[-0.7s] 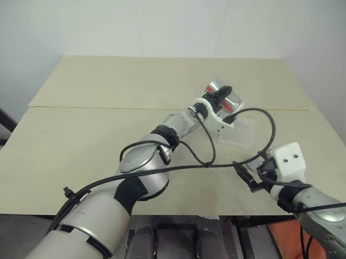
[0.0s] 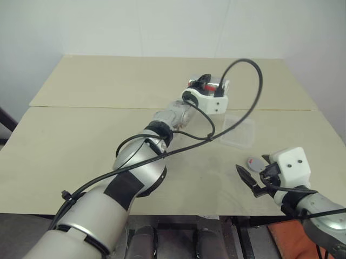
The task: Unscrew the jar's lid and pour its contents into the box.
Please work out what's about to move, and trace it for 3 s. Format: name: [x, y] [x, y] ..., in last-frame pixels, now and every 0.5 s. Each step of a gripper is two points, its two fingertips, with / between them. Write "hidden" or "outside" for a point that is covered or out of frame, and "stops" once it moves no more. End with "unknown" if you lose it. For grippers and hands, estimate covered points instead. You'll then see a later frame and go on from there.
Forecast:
silver jar with red stripe: [209, 86] [197, 85] [178, 101] [175, 111] [172, 120] stops
left gripper: [205, 90]/[210, 74] [189, 85]/[203, 90] [170, 101]/[186, 102] [166, 111]/[185, 114] [161, 120]/[185, 124] [144, 130]/[165, 141] [129, 138]/[147, 155]
right gripper: [236, 165]/[262, 155] [233, 157]/[258, 148] [224, 151]/[248, 141] [223, 149]/[246, 138] [222, 149]/[244, 138] [230, 148]/[252, 133] [247, 147]/[266, 126]

